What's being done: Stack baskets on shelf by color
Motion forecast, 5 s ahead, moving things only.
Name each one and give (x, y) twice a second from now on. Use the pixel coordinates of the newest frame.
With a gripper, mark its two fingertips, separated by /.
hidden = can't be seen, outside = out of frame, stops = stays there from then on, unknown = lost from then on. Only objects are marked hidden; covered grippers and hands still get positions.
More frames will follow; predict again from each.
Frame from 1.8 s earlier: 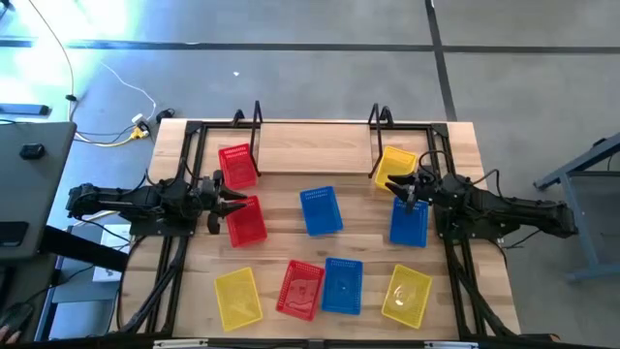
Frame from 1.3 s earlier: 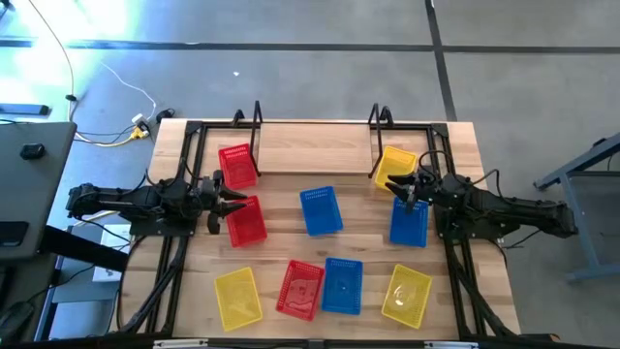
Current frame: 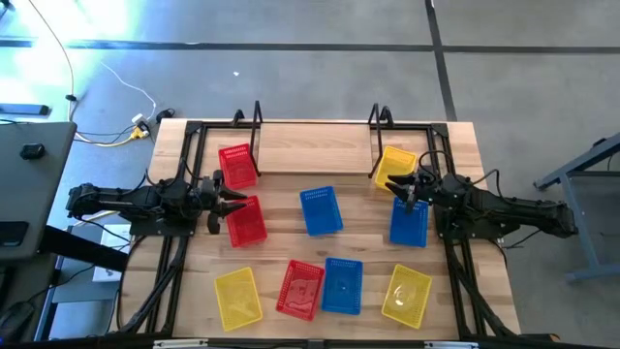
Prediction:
robot's right gripper: (385, 183)/(387, 178) (385, 183)/(387, 178) (385, 182)/(387, 178) (386, 181)/(387, 178) (396, 181)/(396, 176) (382, 208)/(381, 201) (363, 242)/(362, 233) (350, 284)/(349, 273) (351, 309)/(351, 298) (347, 318)/(347, 307) (345, 316)/(345, 308)

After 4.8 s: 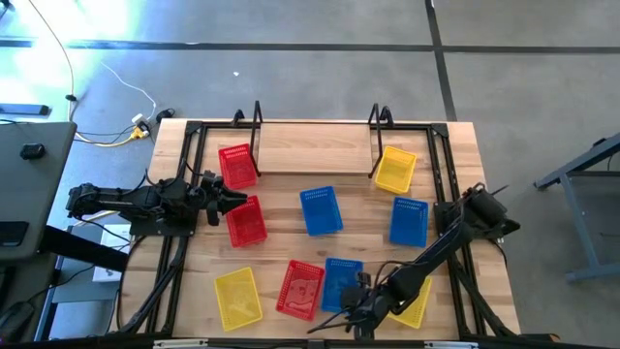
blue plastic basket: (342, 286) (344, 286) (352, 289) (353, 285) (348, 228) (351, 172) (353, 146) stops
robot's right gripper: (346, 318)/(346, 308) (347, 315)/(347, 314) (354, 318)/(354, 318) (355, 302)/(355, 302) (351, 248)/(351, 248) (355, 194)/(355, 194) (356, 167)/(356, 167) stops

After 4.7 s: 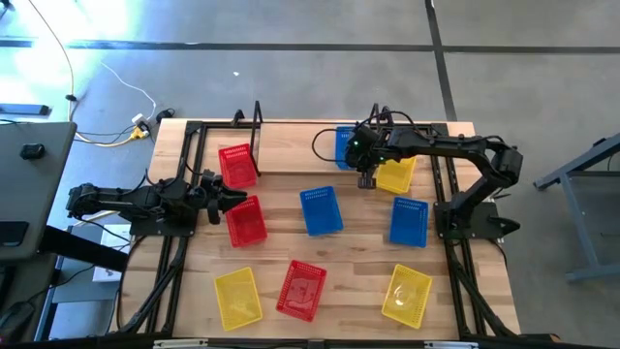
robot's left gripper: (247, 195)/(247, 199) (247, 195)/(247, 199) (247, 195)/(247, 198) (247, 193)/(247, 197) (247, 190)/(247, 194) (240, 178)/(239, 183) (252, 190)/(252, 195) (254, 219)/(256, 225) (252, 237)/(253, 244) (252, 241)/(253, 248) (251, 244)/(251, 246)
robot's right gripper: (355, 167)/(355, 166) (355, 166)/(355, 166) (356, 169)/(356, 164) (355, 166)/(356, 160) (359, 163)/(360, 158) (353, 156)/(354, 150) (353, 153)/(354, 147) (353, 156)/(354, 151) stops

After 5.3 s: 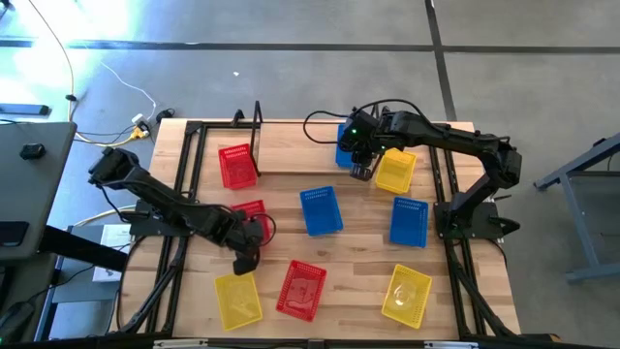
red plastic basket: (249, 225) (262, 219) (276, 187) (279, 158) (279, 144) stops
robot's left gripper: (254, 248)/(254, 248) (263, 240)/(263, 240) (272, 208)/(272, 208) (274, 175)/(274, 175) (274, 161)/(274, 161) (275, 164)/(275, 164) (273, 163)/(273, 164) (273, 161)/(273, 166) (273, 156)/(273, 167) (278, 147)/(278, 158) (290, 135)/(291, 147)
robot's right gripper: (352, 158)/(353, 153) (352, 159)/(353, 153) (351, 159)/(353, 154) (352, 155)/(355, 150) (352, 155)/(355, 151) (352, 155)/(355, 151) (351, 157)/(354, 152) (351, 157)/(354, 153) (351, 157)/(354, 153) (357, 165)/(361, 161) (369, 169)/(373, 165)

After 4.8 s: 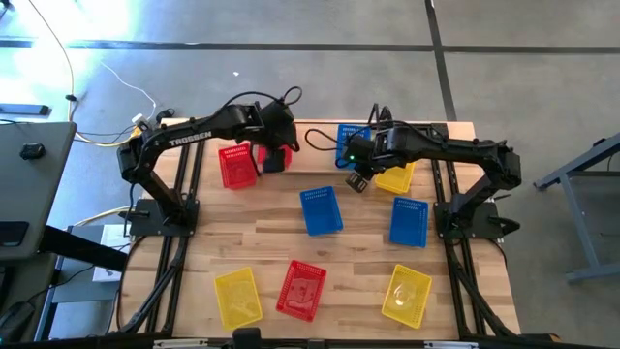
yellow plastic basket: (395, 170) (395, 170) (395, 170) (395, 170) (395, 170) (396, 170) (405, 159) (416, 146) (424, 127) (407, 90) (374, 79)
robot's left gripper: (286, 139)/(286, 151) (294, 131)/(295, 143) (294, 131)/(295, 143) (293, 131)/(296, 143) (293, 131)/(296, 143) (293, 131)/(296, 143) (293, 131)/(296, 143) (293, 131)/(296, 143) (293, 131)/(296, 143) (288, 133)/(290, 145) (270, 139)/(273, 151)
robot's right gripper: (362, 168)/(365, 163) (380, 174)/(383, 169) (385, 190)/(388, 185) (386, 191)/(388, 186) (386, 188)/(388, 183) (386, 190)/(388, 186) (388, 187)/(388, 187) (399, 174)/(399, 174) (405, 142)/(405, 142) (391, 107)/(391, 107) (356, 103)/(356, 103)

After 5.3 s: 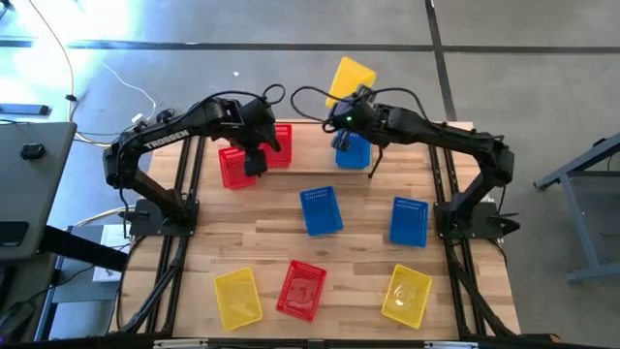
yellow plastic basket: (350, 85) (324, 117) (315, 139) (316, 143) stops
robot's left gripper: (260, 144)/(263, 156) (253, 151)/(256, 162) (245, 159)/(249, 170) (245, 162)/(248, 172) (245, 162)/(248, 172) (245, 162)/(248, 172) (246, 165)/(248, 176) (242, 179)/(243, 190) (241, 177)/(243, 188) (240, 180)/(241, 191) (239, 184)/(240, 188)
robot's right gripper: (340, 113)/(340, 113) (319, 144)/(319, 144) (314, 160)/(314, 160) (315, 163)/(315, 163) (314, 164)/(314, 163) (314, 164)/(315, 159) (318, 162)/(320, 157) (326, 125)/(329, 120) (341, 90)/(345, 85) stops

